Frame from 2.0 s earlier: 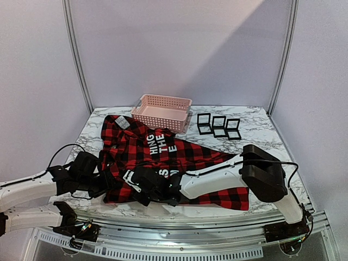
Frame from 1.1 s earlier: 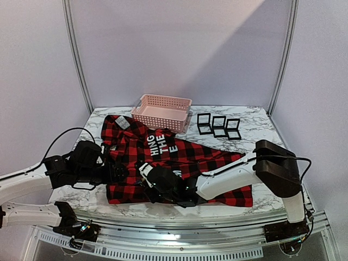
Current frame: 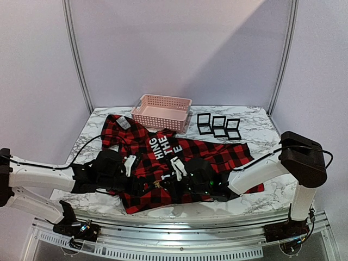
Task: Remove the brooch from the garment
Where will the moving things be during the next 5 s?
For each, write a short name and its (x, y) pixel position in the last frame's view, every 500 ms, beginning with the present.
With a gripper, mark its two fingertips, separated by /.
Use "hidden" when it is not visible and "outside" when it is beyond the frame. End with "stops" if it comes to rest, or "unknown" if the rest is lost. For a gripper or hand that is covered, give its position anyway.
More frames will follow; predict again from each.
gold brooch: (158, 185) (159, 186) (159, 187) (159, 187) (159, 188) (160, 189) (160, 190) stops
robot's left gripper: (143, 184)/(155, 187) (153, 183)/(156, 185) (154, 185)/(157, 187) (153, 185)/(157, 187) (154, 186)/(157, 188) (155, 188)/(156, 188) (156, 189)/(156, 189) (155, 191)/(155, 191) (156, 192)/(156, 192) stops
robot's right gripper: (160, 184)/(160, 183) (160, 185)/(160, 184) (160, 185)/(160, 185) (160, 185)/(160, 185) (159, 186)/(159, 186) (160, 187)/(160, 187) (158, 189)/(162, 186) (159, 194)/(165, 189) (164, 192)/(170, 188) (161, 194)/(165, 190) (162, 196)/(164, 193)

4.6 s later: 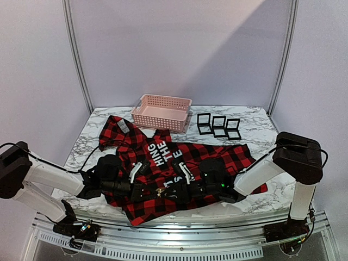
robot's right gripper: (162, 195)/(165, 191) (162, 196)/(164, 194) (163, 196)/(164, 196) (163, 197)/(163, 197) (162, 198)/(162, 198) (162, 199)/(162, 198) (162, 200)/(164, 198) (167, 193)/(170, 190) (165, 193)/(168, 191) (164, 195)/(165, 194) (164, 195)/(164, 195)

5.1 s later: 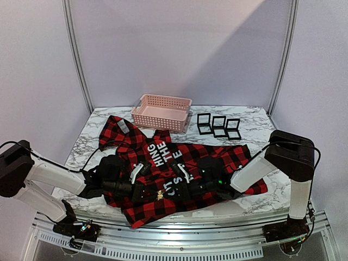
gold brooch: (160, 195) (160, 194) (160, 194) (160, 194) (160, 194) (160, 194) (160, 193) (160, 193) (161, 192) (161, 190) (170, 184)
robot's left gripper: (157, 194)/(157, 195) (131, 175)/(143, 177) (109, 201)/(123, 196) (115, 209)/(128, 201) (110, 205)/(123, 202) (120, 209)/(132, 204) (124, 212)/(135, 209) (128, 212)/(134, 211) (130, 212)/(131, 212) stops
robot's right gripper: (164, 195)/(164, 195) (165, 194)/(165, 194) (165, 194)/(165, 194) (165, 194)/(165, 193) (165, 194)/(165, 194) (165, 194)/(165, 194) (165, 194)/(165, 193) (165, 193)/(165, 193) (165, 194)/(165, 194) (166, 190)/(166, 190) (172, 188)/(172, 188)

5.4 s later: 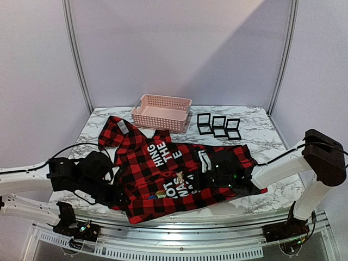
gold brooch: (180, 177) (188, 156) (186, 138) (182, 133) (179, 137) (179, 138) (180, 139) (180, 139) (178, 138) stops
robot's left gripper: (127, 203)/(131, 203) (120, 162)/(138, 162) (164, 122)/(172, 130) (175, 133)/(177, 142) (176, 136)/(177, 140) (176, 140)/(177, 142) (176, 140)/(177, 141) (176, 141)/(176, 141) (172, 137)/(172, 137) stops
robot's right gripper: (184, 177)/(184, 177) (196, 153)/(196, 153) (195, 134)/(195, 134) (187, 132)/(187, 132) (182, 139)/(182, 139) (183, 139)/(183, 139) (183, 140)/(183, 139) (182, 141)/(184, 138) (190, 142)/(196, 136) (181, 151)/(188, 143) (179, 151)/(185, 142)

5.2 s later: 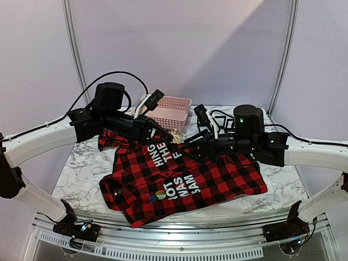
robot's right gripper: (179, 151)/(184, 144) (179, 148)/(184, 140) (179, 145)/(183, 138) (179, 143)/(183, 136) (184, 146)/(188, 139) (179, 153)/(185, 146) (177, 150)/(181, 143) (176, 147)/(179, 140) (174, 145)/(177, 140) (175, 142)/(176, 139) (175, 139)/(177, 137)

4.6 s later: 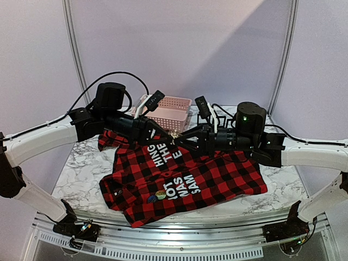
robot's right gripper: (175, 142)/(176, 138) (175, 139)/(177, 136) (175, 137)/(177, 135) (174, 137)/(176, 136) (174, 135)/(177, 134) (175, 135)/(178, 134) (177, 135)/(180, 134) (177, 135)/(180, 134) stops

